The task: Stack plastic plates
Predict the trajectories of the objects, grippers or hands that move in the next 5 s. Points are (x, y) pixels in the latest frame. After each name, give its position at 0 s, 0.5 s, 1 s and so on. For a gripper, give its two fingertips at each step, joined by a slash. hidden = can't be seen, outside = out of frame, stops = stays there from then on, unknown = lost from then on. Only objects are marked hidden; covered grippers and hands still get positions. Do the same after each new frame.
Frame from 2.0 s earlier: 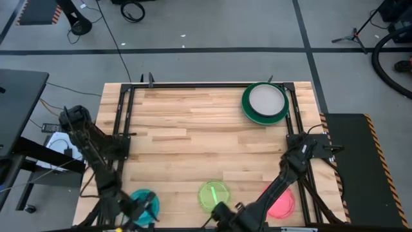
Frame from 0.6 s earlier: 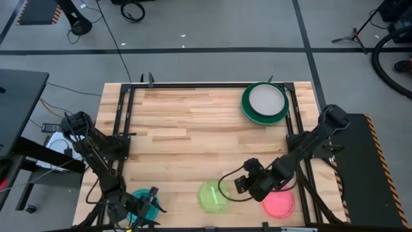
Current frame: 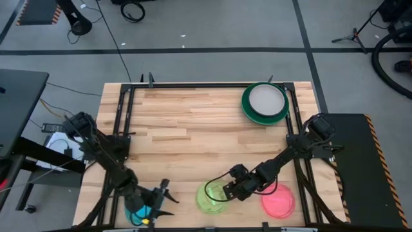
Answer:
translucent lime green plate: (214, 197) (214, 197) (214, 197) (214, 197) (214, 197) (214, 197) (214, 197) (209, 199) (209, 200) (233, 201) (257, 202)
robot's left gripper: (177, 205)/(173, 216) (185, 208)/(181, 218) (192, 196)/(189, 206) (193, 189)/(191, 199) (195, 184)/(194, 194) (199, 181)/(198, 191) (195, 180)/(194, 190) (177, 181)/(176, 192) (174, 184)/(173, 195) stops
robot's right gripper: (228, 190)/(232, 188) (225, 191)/(229, 188) (226, 191)/(230, 189) (225, 192)/(229, 189) (225, 192)/(229, 189) (226, 193)/(230, 191) (227, 194)/(230, 192) (222, 198)/(226, 197) (223, 195)/(224, 194) (231, 191)/(231, 191) (266, 180)/(266, 180)

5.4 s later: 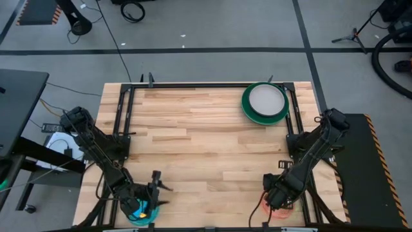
translucent blue plate: (142, 207) (142, 207) (142, 207) (142, 207) (142, 207) (142, 207) (141, 208) (142, 210) (142, 211) (157, 200) (171, 190)
robot's left gripper: (172, 192)/(169, 203) (149, 208)/(143, 219) (142, 208)/(137, 219) (138, 200)/(135, 211) (139, 184)/(139, 196) (137, 182)/(138, 194) (137, 190)/(137, 199) (135, 194)/(135, 201) (137, 196)/(137, 197) (148, 184)/(148, 184) (171, 173)/(171, 173)
robot's right gripper: (285, 187)/(285, 187) (280, 186)/(280, 186) (280, 185)/(280, 181) (268, 184)/(271, 175) (257, 181)/(260, 173) (255, 181)/(258, 173) (254, 181)/(257, 173) (253, 182)/(256, 175) (243, 182)/(247, 174) (233, 184)/(236, 175) (201, 191)/(205, 188)

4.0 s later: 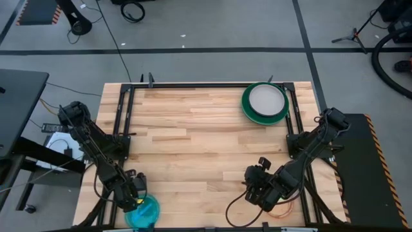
translucent blue plate: (142, 211) (157, 200) (171, 190) (180, 183) (180, 183) (180, 183) (180, 183) (180, 183) (183, 180) (184, 181) (187, 177)
robot's left gripper: (137, 196)/(137, 197) (148, 184)/(148, 184) (171, 173)/(171, 173) (173, 164)/(174, 168) (172, 160)/(172, 166) (165, 170)/(163, 176) (154, 198)/(152, 205) (162, 199)/(160, 205) (172, 192)/(171, 198) (171, 194)/(169, 200) (157, 205)/(154, 211)
robot's right gripper: (243, 182)/(247, 174) (233, 184)/(236, 175) (201, 191)/(205, 188) (196, 179)/(201, 177) (199, 174)/(204, 171) (195, 174)/(200, 171) (191, 176)/(195, 172) (189, 173)/(193, 167) (187, 175)/(190, 171) (189, 174)/(189, 173) (189, 170)/(189, 170)

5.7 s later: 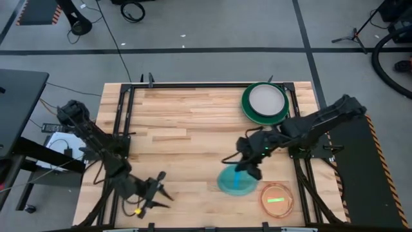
translucent lime green plate: (277, 200) (277, 200) (277, 200) (277, 200) (277, 200) (277, 200) (277, 200) (277, 200) (277, 200) (264, 187) (256, 178)
translucent pink plate: (277, 200) (277, 200) (277, 200) (277, 200) (277, 200) (277, 200) (277, 200) (277, 200) (277, 200) (265, 187) (256, 178)
translucent blue plate: (238, 179) (269, 192) (277, 198) (279, 200) (279, 200) (278, 200) (277, 200) (277, 200) (277, 200) (265, 187) (256, 178)
robot's left gripper: (173, 201)/(170, 208) (193, 169)/(192, 175) (198, 167)/(196, 173) (200, 160)/(198, 166) (201, 140)/(201, 146) (202, 127)/(202, 134) (203, 147)/(202, 154) (208, 162)/(207, 169) (208, 167)/(207, 173) (207, 168)/(206, 174) (205, 168)/(204, 174)
robot's right gripper: (235, 171)/(235, 171) (265, 185)/(265, 185) (272, 194)/(272, 193) (275, 194)/(274, 193) (282, 198)/(280, 192) (280, 190)/(281, 184) (267, 167)/(267, 158) (266, 184)/(263, 176) (267, 193)/(262, 186) (251, 172)/(247, 165) (256, 150)/(259, 143)

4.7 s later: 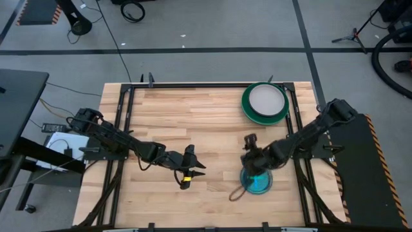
translucent lime green plate: (256, 179) (256, 178) (256, 178) (256, 178) (256, 178) (248, 181) (246, 182) (245, 181) (243, 180) (245, 153) (254, 109)
translucent pink plate: (256, 179) (256, 178) (256, 178) (256, 178) (256, 178) (248, 181) (246, 182) (245, 181) (243, 180) (245, 153) (254, 109)
translucent blue plate: (256, 179) (256, 178) (256, 178) (256, 178) (256, 178) (248, 180) (246, 181) (245, 181) (243, 180) (245, 152) (254, 109)
robot's left gripper: (206, 168)/(205, 174) (208, 170)/(207, 176) (217, 179)/(216, 185) (218, 177)/(218, 189) (224, 185)/(224, 196) (231, 187)/(232, 198) (231, 187)/(232, 198) (231, 187)/(231, 198) (228, 187)/(228, 199) (206, 187)/(206, 198) (199, 172)/(198, 181)
robot's right gripper: (246, 157)/(243, 149) (261, 156)/(266, 149) (274, 171)/(279, 165) (271, 172)/(278, 167) (264, 179)/(272, 174) (259, 181)/(263, 178) (259, 179)/(263, 177) (256, 179)/(259, 177) (255, 174)/(255, 174) (256, 154)/(256, 154) (269, 103)/(269, 103)

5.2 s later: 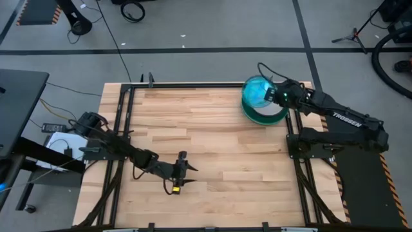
translucent lime green plate: (259, 92) (265, 98) (267, 101) (265, 99) stops
translucent pink plate: (259, 92) (265, 98) (267, 101) (265, 99) stops
translucent blue plate: (259, 92) (265, 98) (267, 100) (265, 99) stops
robot's left gripper: (198, 172)/(196, 181) (179, 174)/(176, 184) (170, 173)/(166, 183) (165, 161)/(161, 170) (167, 155)/(163, 165) (172, 136)/(170, 145) (174, 122)/(174, 131) (168, 103)/(171, 110) (167, 104)/(168, 112) (166, 103)/(167, 111) (157, 102)/(158, 111)
robot's right gripper: (272, 96)/(272, 96) (285, 104)/(285, 104) (276, 109)/(276, 110) (274, 105)/(274, 105) (275, 105)/(277, 109) (275, 97)/(278, 100) (271, 101)/(276, 102) (241, 115)/(243, 112) (255, 116)/(255, 116) (264, 117)/(264, 117) (264, 118)/(264, 118)

